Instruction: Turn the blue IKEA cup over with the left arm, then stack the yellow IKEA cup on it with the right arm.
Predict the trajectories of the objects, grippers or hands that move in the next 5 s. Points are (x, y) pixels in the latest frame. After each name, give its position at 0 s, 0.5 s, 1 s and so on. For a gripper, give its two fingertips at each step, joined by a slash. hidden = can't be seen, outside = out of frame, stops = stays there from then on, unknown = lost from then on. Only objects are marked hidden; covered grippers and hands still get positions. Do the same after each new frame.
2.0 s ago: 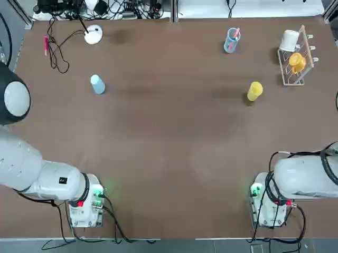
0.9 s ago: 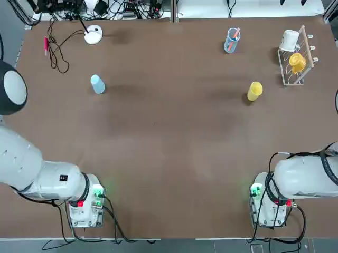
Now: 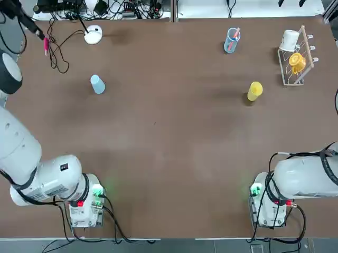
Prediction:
light blue plastic cup: (98, 84) (98, 84) (98, 84) (98, 84) (98, 84) (98, 84) (98, 84) (98, 84) (99, 84) (99, 77) (98, 54)
left gripper: (44, 36)/(42, 40) (54, 50)/(50, 60) (71, 62)/(65, 74) (81, 67)/(74, 81) (88, 71)/(82, 86) (96, 74)/(90, 91) (100, 76)/(93, 93) (105, 80)/(100, 95) (105, 82)/(100, 94) (106, 75)/(100, 88) (103, 51)/(99, 64)
right gripper: (280, 6)/(301, 7) (279, 8)/(299, 8) (279, 8)/(299, 8) (279, 8)/(299, 9) (278, 8)/(299, 9) (277, 9)/(298, 9) (272, 15)/(291, 15) (267, 22)/(285, 22) (264, 39)/(282, 39) (262, 60)/(279, 60) (260, 73)/(276, 72)

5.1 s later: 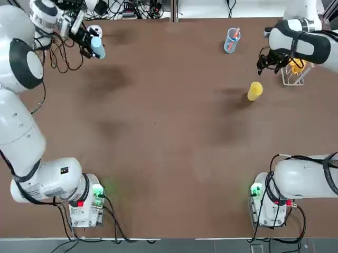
light blue plastic cup: (98, 48) (112, 38) (129, 35) (145, 32) hidden hidden (167, 73) hidden (170, 82) (171, 84) (172, 86)
left gripper: (102, 46)/(98, 58) (116, 34)/(112, 49) (133, 33)/(126, 46) (150, 32)/(139, 44) (171, 43)/(157, 46) (175, 59)/(163, 62) (174, 69)/(162, 72) (175, 76)/(163, 79) (176, 79)/(164, 82) (177, 81)/(165, 84) (178, 83)/(166, 87)
right gripper: (259, 75)/(276, 74) (260, 85)/(276, 83) (260, 86)/(274, 85) (260, 87)/(273, 86) (258, 90)/(269, 89) (257, 90)/(267, 91) (255, 91)/(264, 92) (256, 91)/(261, 93) (258, 91)/(261, 92) (259, 89)/(262, 90) (260, 86)/(263, 87)

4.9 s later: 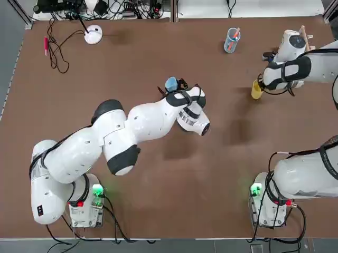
yellow plastic cup: (258, 89) (257, 85) (254, 81) (250, 79) (247, 75) (236, 63) (215, 55) (197, 55) (186, 62) (178, 72) (176, 78)
left gripper: (178, 83)/(166, 86) (179, 82)/(166, 87) (179, 81)/(166, 87) (179, 72)/(160, 83) (180, 51)/(157, 64) (167, 23)/(147, 27) (128, 20)/(112, 15) outside outside outside outside
right gripper: (260, 86)/(263, 87) (260, 82)/(262, 83) (258, 78)/(261, 79) (253, 77)/(256, 78) (250, 72)/(253, 73) (240, 60)/(243, 61) (219, 52)/(222, 53) (200, 52)/(203, 53) (189, 59)/(192, 60) (181, 69)/(183, 70) (179, 75)/(181, 76)

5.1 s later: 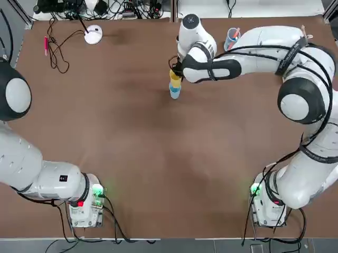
yellow plastic cup: (175, 79) (175, 82) (175, 84) stops
right gripper: (178, 76)/(181, 77) (178, 79)/(181, 80) (177, 79)/(182, 82) (175, 80)/(186, 84) (184, 67)/(199, 70) (208, 50)/(223, 51) (232, 40)/(248, 39) (256, 25)/(273, 24) (275, 13)/(294, 12) outside outside

